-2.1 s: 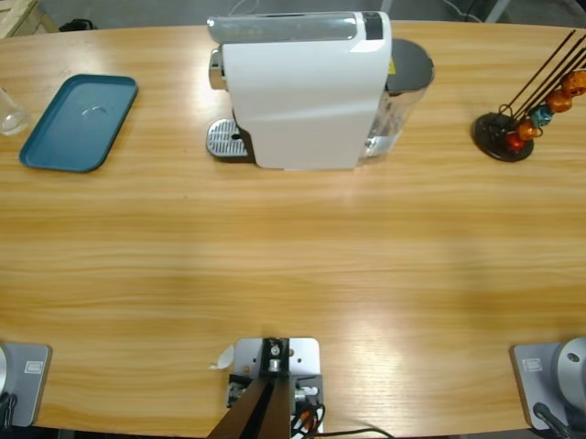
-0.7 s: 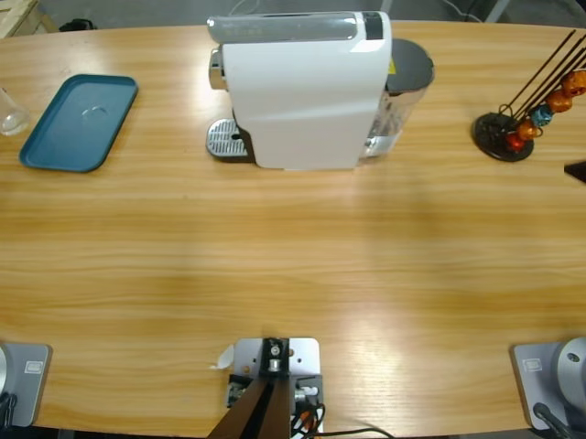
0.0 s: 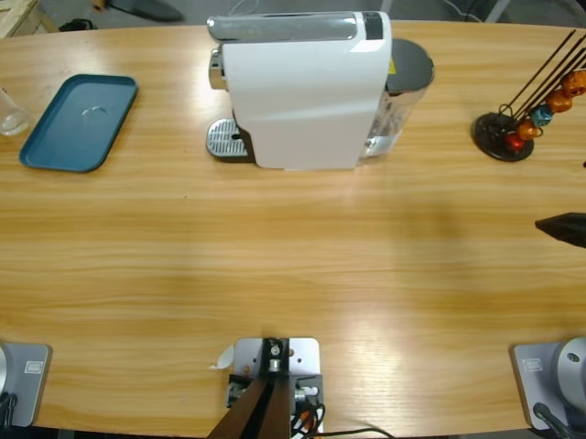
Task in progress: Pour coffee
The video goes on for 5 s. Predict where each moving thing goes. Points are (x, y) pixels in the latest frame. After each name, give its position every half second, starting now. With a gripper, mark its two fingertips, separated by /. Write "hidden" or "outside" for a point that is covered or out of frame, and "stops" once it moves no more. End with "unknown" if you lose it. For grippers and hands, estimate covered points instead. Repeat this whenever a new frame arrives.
silver coffee machine lever: (282, 28) (282, 28) (282, 28) (282, 28) (282, 28) (283, 28) (291, 20) (313, 7) (336, 8) (348, 9) (349, 9)
robot's left gripper: outside outside outside (185, 10)/(185, 10) (186, 2)/(186, 2) outside outside outside outside outside (36, 42)/(81, 82)
robot's right gripper: (563, 221)/outside (551, 232)/outside (549, 235)/outside (546, 234)/outside (545, 233)/outside (544, 231)/outside (545, 232)/outside (545, 232)/outside (549, 231)/outside outside (578, 94)/outside

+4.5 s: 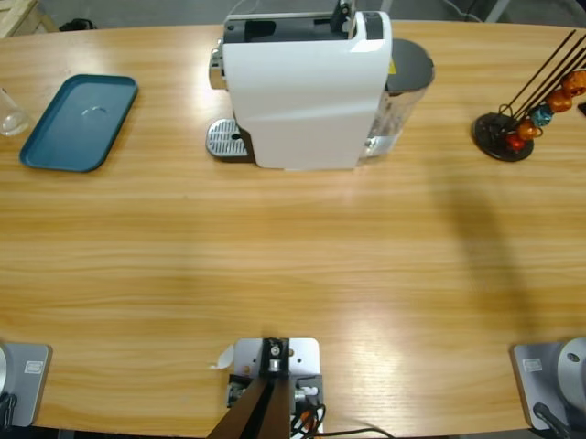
orange coffee capsule: (575, 83) (575, 83) (575, 83) (575, 83) (575, 82) (580, 78) (559, 55) (532, 27) (459, 12) (318, 17) (240, 20)
robot's left gripper: outside (36, 42)/(81, 82) (39, 48)/(84, 89) (38, 48)/(83, 89) (38, 48)/(83, 88) (40, 49)/(85, 89) (45, 63)/(89, 104) (56, 85)/(99, 126) (7, 109)/(46, 157) outside/(30, 177) outside/(33, 184)
robot's right gripper: outside (578, 91)/outside (578, 84)/outside (569, 88)/outside (580, 87)/outside outside outside outside (433, 29)/(433, 29) outside (264, 21)/(264, 21)

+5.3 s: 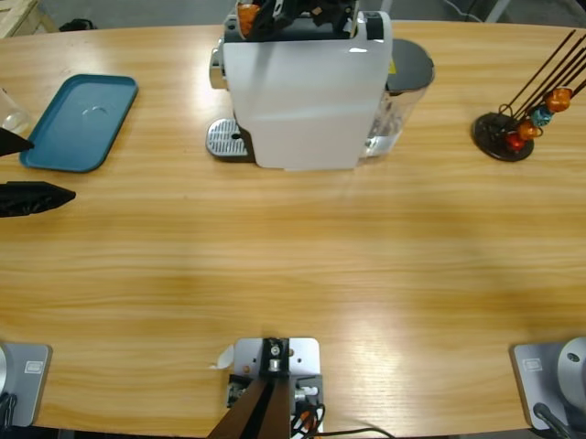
silver coffee machine lever: (353, 9) (353, 9) (353, 9) (352, 9) (348, 9) (329, 8) (297, 12) (282, 18) (281, 26) stops
robot's left gripper: outside/(34, 187) outside/(36, 188) outside/(35, 186) outside/(26, 185) outside/(18, 183) outside/(18, 184) outside/(20, 188) outside/(20, 188) outside/(11, 187) outside/(8, 187) outside
robot's right gripper: (258, 52)/outside (257, 46)/outside (251, 26)/(251, 26) (424, 1)/(424, 1) outside outside outside (243, 17)/(243, 17) (238, 47)/(238, 47) (209, 27)/(284, 4) outside

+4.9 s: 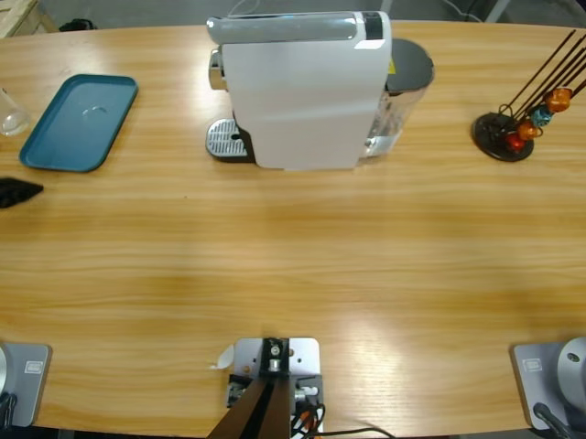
clear glass cup: (5, 111) (5, 111) (5, 111) (5, 111) (6, 99) (10, 69) (11, 58) stops
robot's right gripper: outside (437, 130)/(494, 91) (419, 157)/(474, 116) (399, 159)/(454, 123) (393, 162)/(448, 127) (394, 165)/(448, 131) (394, 167)/(448, 132) (395, 161)/(447, 128) (372, 155)/(422, 127) (353, 159)/(402, 132) (355, 156)/(403, 131)

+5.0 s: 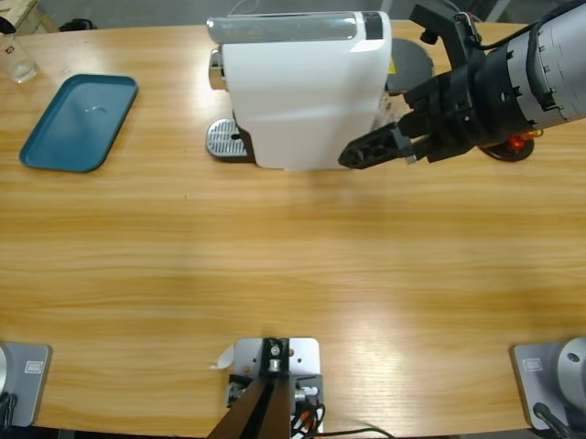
clear glass cup: (11, 58) (11, 58) (11, 58) (11, 58) (9, 58) (19, 57) (93, 77) (164, 108) (206, 106) (213, 111) (211, 116)
robot's left gripper: outside outside/(4, 33) outside/(8, 38) outside/(4, 43) outside/(5, 46) outside (76, 56)/(93, 71) (157, 79)/(170, 101) (208, 73)/(221, 95) (212, 76)/(225, 98) (208, 78)/(222, 100)
robot's right gripper: (355, 156)/(403, 131) (357, 154)/(404, 130) (354, 156)/(401, 132) (353, 158)/(399, 134) (354, 157)/(400, 133) (364, 145)/(411, 120) (414, 153)/(457, 121) (429, 159)/(471, 130) (434, 169)/(475, 141) (434, 171)/(476, 143) (435, 178)/(476, 150)

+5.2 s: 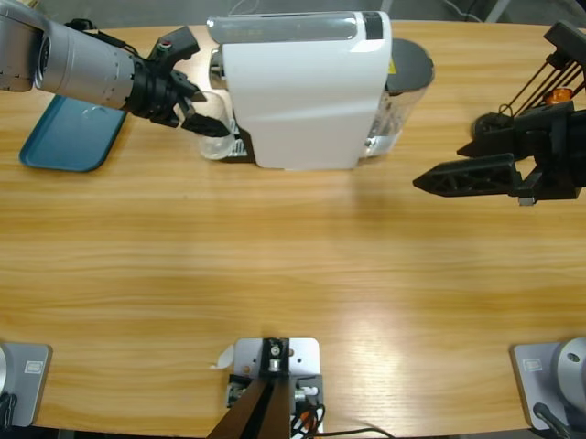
robot's left gripper: (200, 92)/(214, 114) (205, 80)/(221, 100) (207, 81)/(228, 111) (203, 84)/(230, 121) (183, 76)/(212, 116) (116, 115)/(151, 151) (86, 149)/(123, 186) (89, 152)/(125, 189) (91, 153)/(127, 190) (87, 156)/(122, 195) (52, 186)/(81, 234)
robot's right gripper: (435, 178)/(476, 150) (437, 185)/(478, 156) (438, 187)/(479, 158) (442, 189)/(482, 160) (450, 193)/(490, 162) outside outside (384, 2)/(384, 2) (381, 13)/(381, 13) outside (498, 184)/(542, 141)

